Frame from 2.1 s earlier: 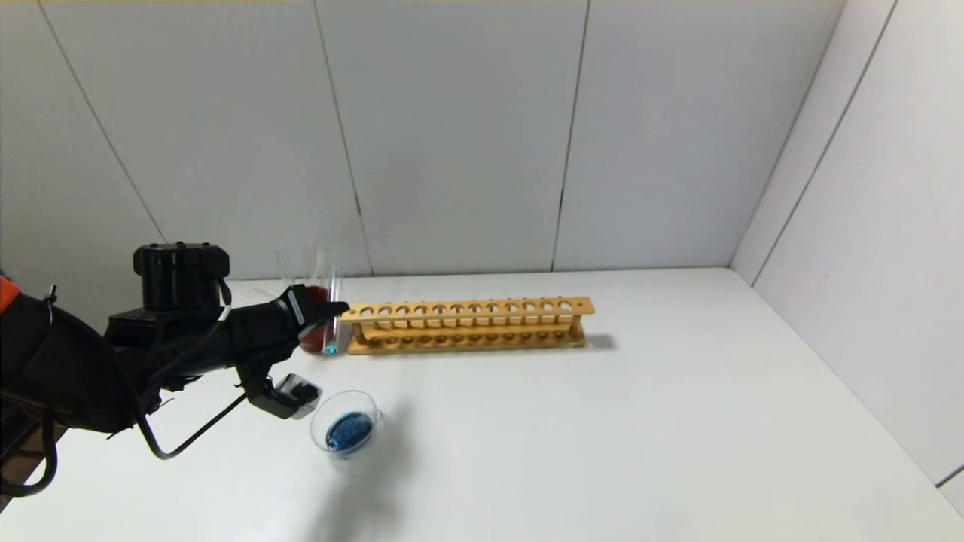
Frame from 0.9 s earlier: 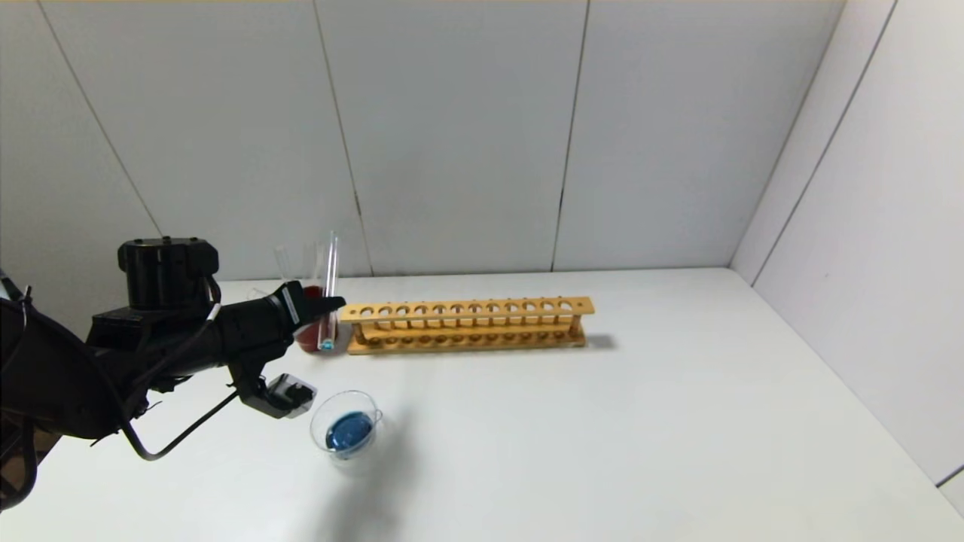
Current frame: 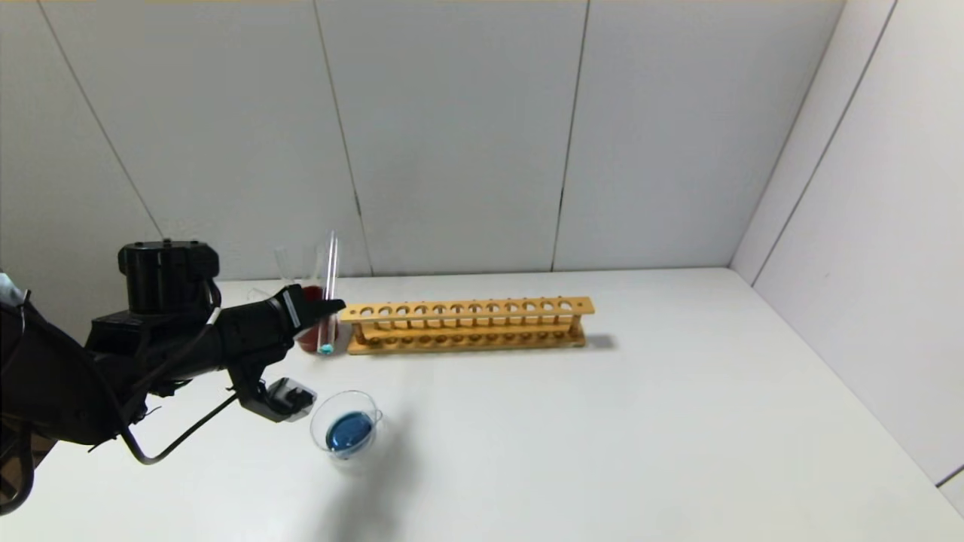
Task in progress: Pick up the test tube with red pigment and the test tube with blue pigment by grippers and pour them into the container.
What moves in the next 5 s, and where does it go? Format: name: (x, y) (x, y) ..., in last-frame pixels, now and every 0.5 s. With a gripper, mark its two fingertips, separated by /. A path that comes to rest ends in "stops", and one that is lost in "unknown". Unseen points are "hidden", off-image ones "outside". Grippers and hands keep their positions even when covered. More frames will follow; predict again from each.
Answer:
clear test tube with blue residue: (330, 292) (331, 282) (327, 286) (296, 246) (271, 247) (280, 258) (292, 258) (300, 262) (306, 272) (308, 279) (310, 286)
robot's left gripper: (340, 310)/(334, 314) (342, 300)/(336, 303) (339, 302)/(333, 307) (313, 247)/(311, 257) (276, 251)/(282, 262) (284, 253)/(293, 261) (301, 249)/(311, 254) (309, 246)/(319, 250) (311, 257)/(321, 261) (310, 254)/(319, 258) (311, 267)/(320, 270)

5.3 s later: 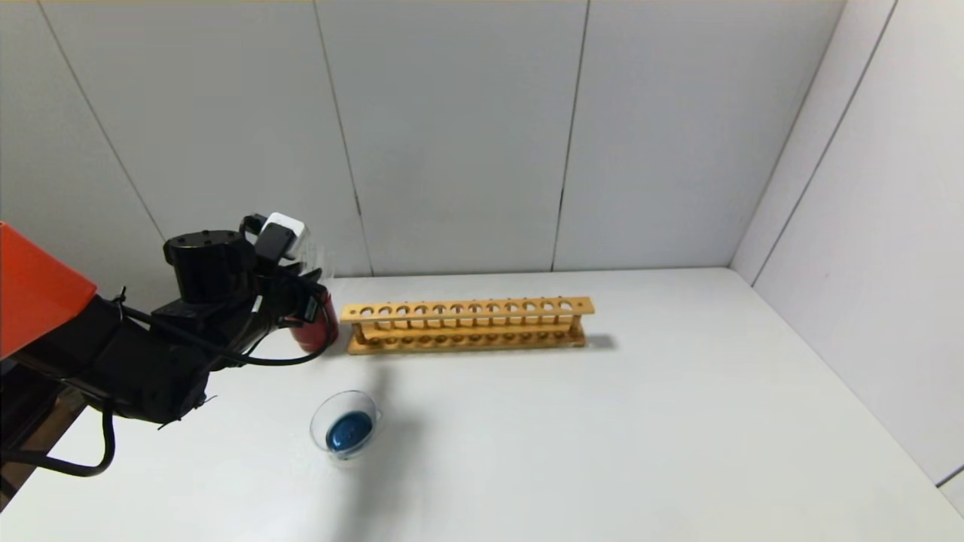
robot's left gripper: (310, 271)/(319, 274) (305, 271)/(314, 274) (306, 272)/(315, 276) (293, 263)/(331, 277) (270, 236)/(333, 257) (140, 181)/(238, 206) outside outside outside outside outside

